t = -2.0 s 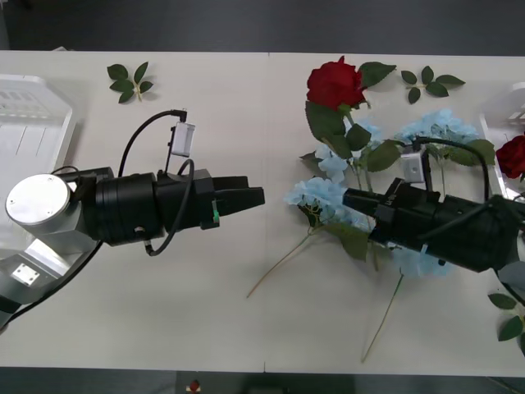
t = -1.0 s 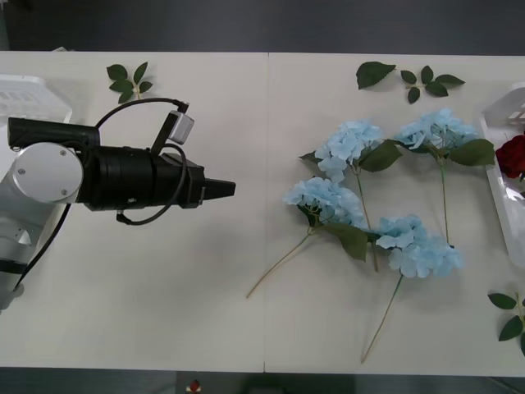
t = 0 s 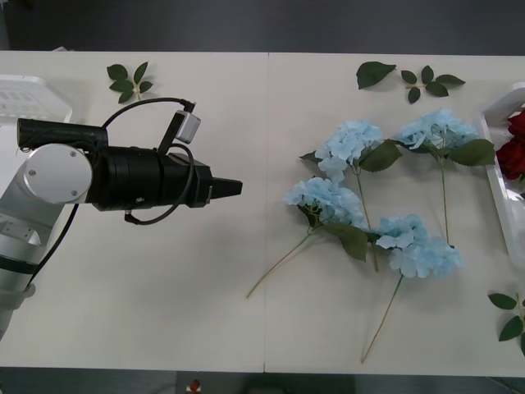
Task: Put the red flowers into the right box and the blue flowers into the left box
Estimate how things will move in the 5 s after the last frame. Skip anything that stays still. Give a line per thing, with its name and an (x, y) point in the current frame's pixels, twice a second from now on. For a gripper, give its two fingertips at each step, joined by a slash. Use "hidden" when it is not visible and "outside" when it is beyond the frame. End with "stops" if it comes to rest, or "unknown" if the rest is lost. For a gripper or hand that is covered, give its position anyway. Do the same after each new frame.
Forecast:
blue hydrangea: (443, 149) (443, 149) (443, 149) (443, 149) (442, 149) (439, 149) (437, 139) (460, 75) (419, 42) (329, 41) (269, 41)
robot's left gripper: (239, 186)/(212, 172) (232, 189)/(214, 165) (223, 195)/(208, 159) (235, 194)/(220, 158) (231, 193)/(219, 159) (231, 193)/(219, 160) (231, 193)/(219, 160) (231, 193)/(219, 160) (231, 194)/(219, 161) (269, 208)/(254, 180) (304, 188)/(288, 171)
robot's right gripper: outside outside (497, 170)/outside (444, 180)/(482, 170) (430, 189)/(466, 181) (436, 194)/(448, 192) (436, 186)/(436, 186) (457, 121)/(457, 121) (402, 81)/(402, 81) (288, 91)/(288, 91) (233, 102)/(233, 102)

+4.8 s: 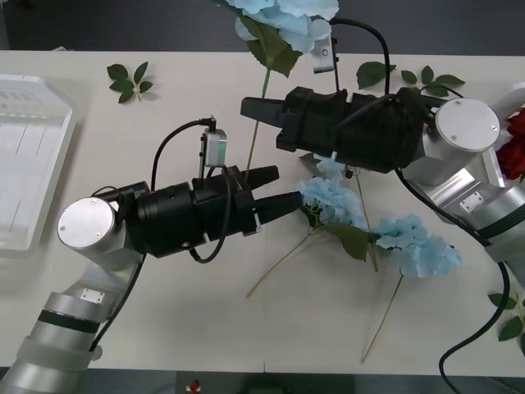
blue hydrangea: (275, 41) (260, 41) (258, 50) (202, 70) (86, 50) hidden hidden hidden (16, 132) (15, 135) (15, 137)
robot's left gripper: (299, 196)/(279, 172) (299, 180)/(294, 176) (278, 179)/(278, 179) (217, 163)/(217, 163) (108, 142)/(108, 142) outside outside outside outside (15, 177)/outside (122, 178)/(99, 162)
robot's right gripper: (242, 102)/(242, 102) (233, 102)/(233, 102) (233, 103)/(236, 101) (254, 108)/(270, 99) (272, 98)/(284, 92) (324, 176)/(349, 187) (357, 252)/(401, 268) (373, 289)/(421, 300) (371, 278)/(413, 293) (377, 281)/(418, 292) (380, 286)/(417, 294)

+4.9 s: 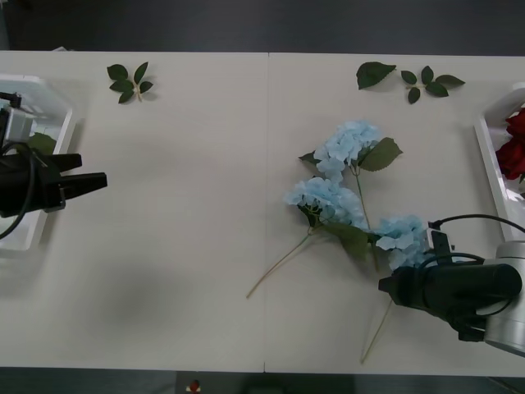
blue hydrangea: (413, 264) (409, 264) (402, 261) (386, 230) (363, 147) (315, 66) (282, 50) (280, 47) (278, 44) (252, 43) (132, 37)
robot's left gripper: (100, 177)/(79, 160) (197, 182)/(171, 165) (220, 198)/(202, 170) (207, 196)/(203, 172) (213, 193)/(204, 170) (246, 197)/(234, 174) (272, 183)/(255, 157) (288, 169)/(270, 150) (293, 149)/(293, 148) (285, 148)/(285, 148) (163, 138)/(162, 138)
robot's right gripper: (383, 287)/(421, 295) (390, 287)/(402, 289) (396, 286)/(397, 286) (375, 254)/(375, 254) (361, 178)/(361, 178) (312, 106)/(312, 106) (275, 91)/(275, 91) (269, 86)/(269, 86) (268, 83)/(268, 83) (261, 82)/(272, 81) (288, 122)/(307, 109)

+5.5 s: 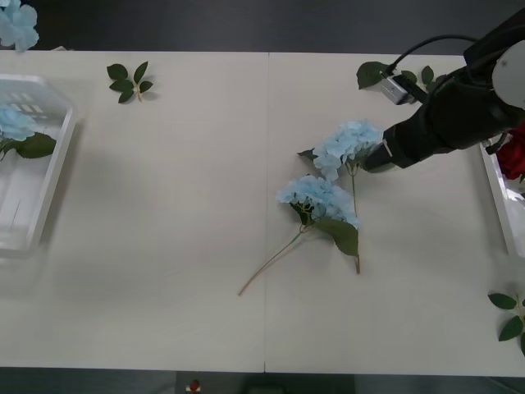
blue hydrangea: (351, 167) (351, 167) (351, 167) (351, 167) (350, 167) (349, 166) (350, 154) (350, 103) (329, 49) (272, 38) (266, 34)
robot's left gripper: outside outside outside outside (87, 175)/(65, 164) (193, 202)/(176, 183) (254, 192)/(236, 174) (263, 195)/(243, 179) (277, 168)/(253, 153) (307, 133)/(280, 124) (294, 123)/(292, 123)
robot's right gripper: (369, 163)/(399, 151) (384, 170)/(417, 160) (348, 181)/(380, 167) (340, 183)/(369, 171) (342, 177)/(366, 168) (350, 174)/(357, 172) (355, 170)/(355, 170) (356, 107)/(356, 107) (326, 57)/(326, 57) (264, 36)/(264, 36) (258, 32)/(258, 32)

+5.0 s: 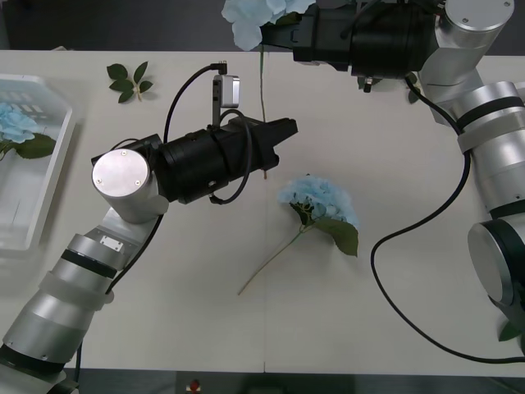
blue hydrangea: (266, 34) (234, 38) (180, 42) (64, 48) hidden hidden hidden (20, 118) (19, 114) stops
robot's left gripper: (294, 123)/(292, 123) (293, 123)/(293, 123) (209, 133)/(209, 133) (30, 122)/(30, 122) outside outside outside outside (82, 187)/(76, 174) (190, 160)/(185, 147) (222, 160)/(215, 142)
robot's right gripper: (258, 32)/(258, 32) (248, 38)/(255, 42) (241, 42)/(255, 48) (234, 85)/(261, 106) (234, 138)/(268, 173) (279, 169)/(308, 208) (288, 205)/(318, 236) (285, 221)/(315, 248) (285, 205)/(311, 233) (279, 213)/(304, 240) (281, 213)/(306, 240)

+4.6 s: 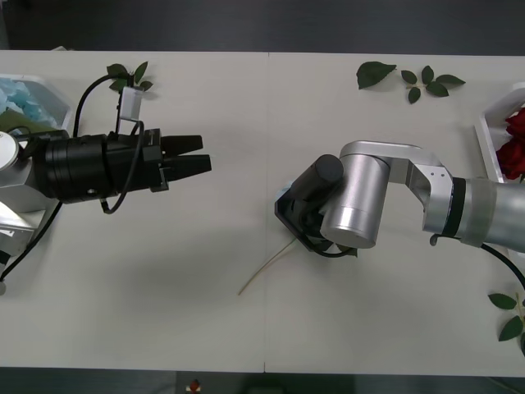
blue hydrangea: (20, 112) (20, 114) (29, 120) (52, 133) (52, 135) (54, 139) (69, 184) (74, 198) (74, 197) (73, 190) (73, 183)
blue hydrangea: (312, 221) (312, 221) (312, 220) (314, 217) (319, 214) (314, 213) (293, 176) (255, 120) (221, 72) (219, 67) (219, 63)
robot's left gripper: (209, 160)/(203, 142) (222, 160)/(215, 142) (219, 159)/(212, 141) (208, 168)/(202, 151) (208, 168)/(202, 151) (208, 168)/(202, 151) (208, 168)/(202, 151) (208, 170)/(202, 150) (208, 170)/(201, 150) (219, 172)/(212, 153) (251, 179)/(244, 166)
robot's right gripper: (279, 213)/(304, 240) (281, 216)/(306, 243) (287, 218)/(312, 244) (298, 217)/(324, 243) (306, 224)/(316, 233) (307, 227)/(308, 228) (284, 194)/(284, 194) (263, 144)/(263, 144) (217, 99)/(217, 100) (219, 95)/(219, 95) (212, 93)/(212, 93)

